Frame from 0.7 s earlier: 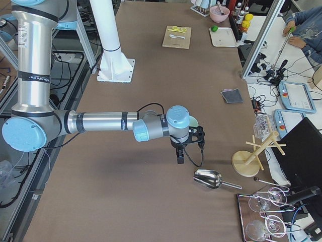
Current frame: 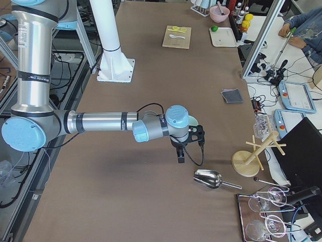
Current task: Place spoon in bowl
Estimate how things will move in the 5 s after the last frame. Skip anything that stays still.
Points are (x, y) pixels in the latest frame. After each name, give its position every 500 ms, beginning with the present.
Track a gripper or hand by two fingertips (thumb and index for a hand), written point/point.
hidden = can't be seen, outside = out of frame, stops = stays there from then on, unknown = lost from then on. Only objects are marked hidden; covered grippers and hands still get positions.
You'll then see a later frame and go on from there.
pale green bowl: (187, 125) (187, 125) (187, 125) (187, 125) (187, 125) (187, 125) (187, 123) (186, 118) (184, 91) (179, 77) (172, 70)
left gripper: outside (184, 10)/(184, 9) (184, 14)/(184, 12) (183, 20)/(183, 19) (183, 26)/(183, 25) (183, 29)/(183, 27) (182, 32)/(182, 30) (181, 34)/(181, 33) (180, 37)/(180, 36) (182, 39)/(182, 38) (184, 42)/(184, 41)
right gripper: (181, 163)/(181, 159) (181, 162)/(181, 158) (184, 157)/(184, 153) (189, 148)/(189, 144) (193, 141)/(193, 137) (193, 144)/(193, 140) (192, 138)/(192, 135) (191, 130)/(191, 128) (184, 101)/(184, 99) (177, 86)/(177, 84) (169, 77)/(169, 75)
hand on the left: (286, 34)/(282, 36) (286, 34)/(282, 37) (278, 31)/(274, 31) (265, 25)/(261, 22) (257, 19)/(252, 14) (278, 15)/(276, 13) (271, 21)/(268, 20) (264, 27)/(260, 26) stops

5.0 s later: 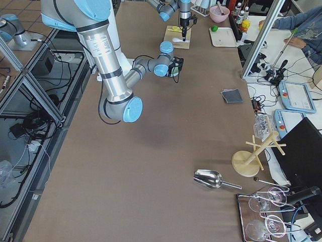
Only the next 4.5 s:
white spoon: (180, 40) (178, 49) (176, 58) (174, 67) (175, 70) stops
yellow lemon: hidden hidden hidden (258, 24) (251, 19) (248, 17) stops
left gripper: (184, 41)/(184, 40) (182, 47)/(182, 46) (180, 54)/(180, 52) (178, 60)/(178, 58) (186, 35)/(186, 34) outside outside outside outside outside
right gripper: (169, 77)/(169, 75) (173, 86)/(173, 83) (176, 94)/(177, 92) (180, 103)/(180, 100) (183, 127)/(183, 123) (184, 143)/(184, 139) (184, 154)/(184, 150) (183, 163)/(183, 159) (183, 165)/(183, 161) (183, 167)/(183, 163)
hand on the left: (263, 27)/(259, 26) (262, 26)/(258, 25) (262, 25)/(256, 23) (262, 23)/(255, 22) (256, 20)/(251, 16) (261, 23)/(257, 19) (274, 29)/(270, 28) (286, 34)/(283, 36) stops

